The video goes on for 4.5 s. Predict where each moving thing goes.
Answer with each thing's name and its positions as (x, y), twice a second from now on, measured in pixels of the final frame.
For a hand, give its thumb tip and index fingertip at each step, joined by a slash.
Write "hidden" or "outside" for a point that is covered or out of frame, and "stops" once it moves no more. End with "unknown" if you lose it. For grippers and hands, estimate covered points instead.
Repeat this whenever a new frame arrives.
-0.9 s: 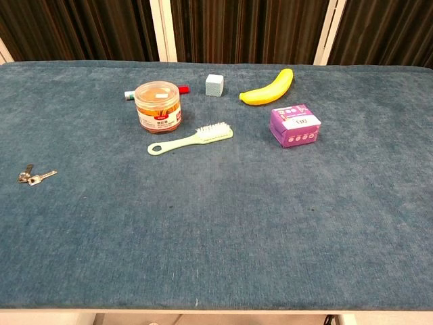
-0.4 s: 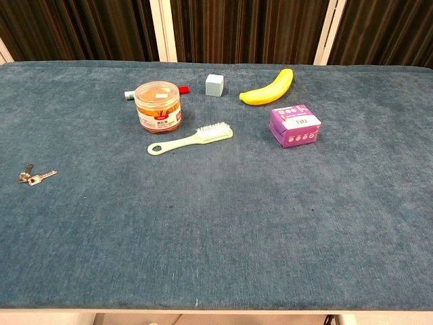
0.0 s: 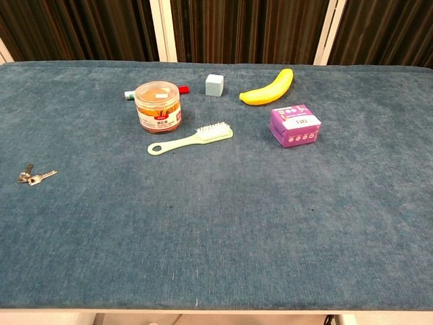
bunch of metal keys: (35, 176) (35, 176) (35, 176) (35, 176) (35, 176) (35, 176) (35, 176) (36, 177) (34, 165) (30, 146)
left robot hand: outside outside (0, 171)/(3, 148) (8, 178)/(16, 159) (16, 182)/(26, 167) (21, 181)/(27, 171) (22, 180)/(26, 175) (23, 178)/(26, 176) (23, 160)/(26, 159) (21, 135)/(24, 134)

